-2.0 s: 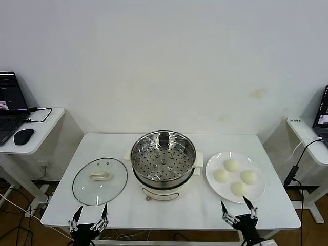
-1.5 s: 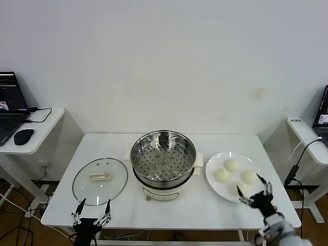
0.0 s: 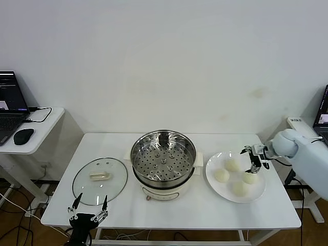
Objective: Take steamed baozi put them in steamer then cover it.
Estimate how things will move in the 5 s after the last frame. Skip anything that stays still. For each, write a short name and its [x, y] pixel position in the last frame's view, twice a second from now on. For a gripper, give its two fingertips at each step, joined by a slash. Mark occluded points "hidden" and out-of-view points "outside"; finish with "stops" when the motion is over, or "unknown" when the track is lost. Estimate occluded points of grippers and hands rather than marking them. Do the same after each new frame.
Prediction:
white baozi: [232, 165] [232, 165] [231, 165] [230, 160] [226, 147] [223, 135] [196, 121] [168, 138] [165, 145] stops
robot's left gripper: [81, 193]/[105, 196] [78, 193]/[102, 196] [77, 193]/[102, 196] [77, 194]/[101, 196] [77, 193]/[102, 195] [79, 191]/[104, 193] [75, 189]/[100, 191] [72, 187]/[97, 189] [71, 187]/[96, 188] [70, 187]/[95, 188] [68, 183]/[94, 185]
robot's right gripper: [239, 155]/[244, 172] [235, 157]/[240, 172] [232, 157]/[237, 172] [231, 159]/[235, 170] [232, 154]/[236, 164] [219, 123]/[223, 134] [182, 121]/[189, 132] [163, 137]/[173, 145] [159, 142]/[169, 148] [156, 139]/[171, 147] [179, 120]/[191, 136]

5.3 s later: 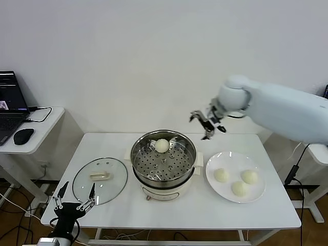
white baozi: [221, 175] [221, 175] [221, 175] [221, 175] [221, 175] [215, 169] [201, 153] [187, 137] [162, 142] [151, 151] [146, 157]
robot's left gripper: [67, 181]/[93, 183] [67, 181]/[93, 183] [62, 183]/[88, 184] [60, 183]/[86, 184] [60, 184]/[86, 185] [60, 183]/[86, 184] [62, 180]/[89, 181] [60, 177]/[87, 179] [57, 176]/[84, 177] stops
robot's right gripper: [206, 126]/[215, 144] [232, 147]/[238, 165] [230, 160]/[235, 177] [222, 166]/[226, 182] [222, 169]/[225, 182] [223, 168]/[225, 178] [223, 147]/[225, 158] [190, 125]/[192, 137] [158, 140]/[159, 152] [149, 150]/[148, 162] [153, 141]/[153, 159]

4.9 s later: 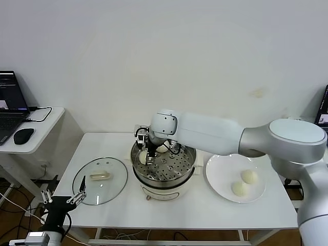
white baozi: [239, 188] [239, 188] [239, 188] [239, 188] [239, 188] [239, 188] [239, 186] [238, 172] [217, 167] [192, 165] [167, 164]
robot's left gripper: [56, 175]/[83, 176] [59, 175]/[86, 176] [61, 177]/[88, 179] [61, 180]/[88, 181] [57, 181]/[84, 182] [56, 181]/[83, 182] [56, 181]/[83, 182] [56, 178]/[83, 179] [56, 177]/[83, 178] [52, 178]/[80, 178] [48, 178]/[77, 178]
robot's right gripper: [150, 145]/[149, 163] [183, 135]/[187, 154] [229, 153]/[236, 172] [246, 174]/[252, 193] [245, 179]/[250, 197] [238, 181]/[242, 196] [240, 180]/[242, 193] [238, 164]/[241, 177] [216, 132]/[219, 145] [175, 138]/[182, 151] [158, 159]/[168, 169]

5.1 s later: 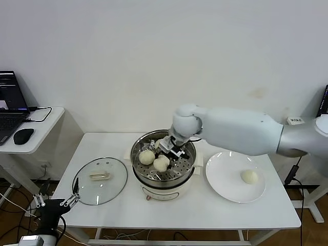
white baozi: [161, 163] [161, 170] stops
white baozi: [249, 177] [249, 177] [249, 177] [249, 177] [249, 177] [249, 177] [249, 177] [249, 176] [250, 175] [245, 161] [219, 144]
robot's left gripper: [49, 178]/[77, 178] [50, 179]/[78, 179] [50, 177]/[78, 177] [55, 174]/[82, 175] [58, 174]/[85, 176] [55, 175]/[82, 177] [52, 176]/[79, 178] [51, 177]/[78, 178] [51, 177]/[78, 178] [53, 173]/[80, 175] [56, 171]/[83, 173]
robot's right gripper: [157, 162]/[168, 172] [156, 166]/[169, 175] [158, 147]/[173, 162] [199, 137]/[207, 156] [238, 151]/[243, 170] [251, 163]/[256, 181] [249, 168]/[253, 185] [250, 169]/[253, 184] [251, 171]/[253, 181] [249, 157]/[251, 168] [218, 131]/[219, 143]

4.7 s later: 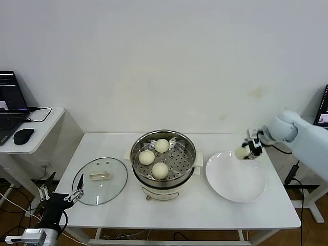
white baozi: [242, 152] [204, 138] [183, 145] [177, 154] [178, 157] stops
robot's left gripper: [54, 172]/[82, 174] [55, 171]/[83, 172] [51, 172]/[79, 173] [49, 172]/[77, 173] [50, 171]/[78, 172] [51, 172]/[79, 172] [54, 174]/[81, 173] [62, 167]/[85, 176] [84, 170]/[90, 182] [91, 166]/[94, 179] [96, 162]/[99, 174]
robot's right gripper: [240, 144]/[242, 155] [202, 130]/[203, 142] [182, 142]/[181, 153] [181, 150]/[180, 161] [180, 143]/[179, 161] [184, 130]/[178, 148] [198, 127]/[183, 141] [250, 161]/[229, 164] [306, 191]/[280, 186] [317, 203]/[289, 195] [322, 209]/[293, 201]

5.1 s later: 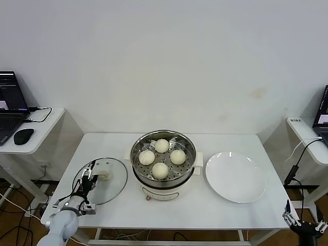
glass lid with cream handle: [100, 181] [100, 181] [99, 181] [95, 179] [90, 169] [91, 151] [117, 150] [148, 151] [164, 155] stops
robot's left gripper: [96, 161]/[99, 173] [96, 159]/[99, 170] [97, 164]/[98, 168] [95, 165]/[95, 166] [80, 153]/[80, 154] [78, 127]/[79, 129] [117, 130]/[117, 131] [146, 130]/[146, 131] [163, 134]/[163, 135] stops
robot's right gripper: [321, 209]/[293, 201] [316, 210]/[288, 203] [312, 210]/[285, 203] [309, 209]/[282, 203] [303, 206]/[276, 201] [291, 204]/[265, 200] [281, 203]/[256, 201] [275, 205]/[250, 203] [274, 207]/[250, 205] [271, 208]/[248, 206] [270, 208]/[246, 207]

